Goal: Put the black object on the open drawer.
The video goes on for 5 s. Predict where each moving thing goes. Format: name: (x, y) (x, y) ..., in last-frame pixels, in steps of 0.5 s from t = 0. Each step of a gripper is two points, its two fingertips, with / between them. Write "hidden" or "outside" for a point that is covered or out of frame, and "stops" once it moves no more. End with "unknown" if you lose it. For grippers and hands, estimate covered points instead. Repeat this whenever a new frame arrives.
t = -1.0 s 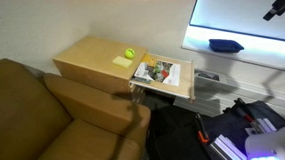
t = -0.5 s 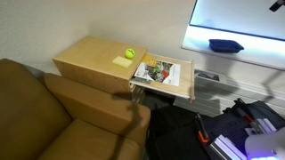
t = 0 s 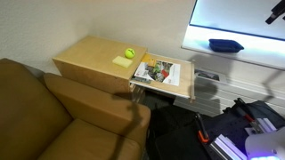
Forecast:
gripper: (283, 19)/(269, 23) (283, 33)/(266, 36) (281, 44)/(261, 43) (280, 38)/(261, 35) (272, 46)/(254, 42) (254, 52)/(242, 46) (252, 54)/(240, 47) (244, 59)/(235, 52) (240, 58)/(235, 54) (243, 55)/(242, 54) (247, 48)/(247, 48)

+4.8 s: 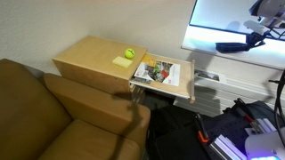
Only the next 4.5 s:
black plastic tray: (232, 48) (226, 48) (221, 49) (215, 51) (204, 55) (189, 60) (173, 65) (166, 71) stops
gripper: (247, 51)/(246, 51) (244, 48)/(243, 47) (234, 50)/(233, 50) (232, 51)/(232, 51) (206, 53)/(205, 53) (191, 57)/(191, 57) (184, 60)/(183, 60) (175, 70)/(174, 70) (180, 72)/(173, 71) (186, 63)/(173, 59)

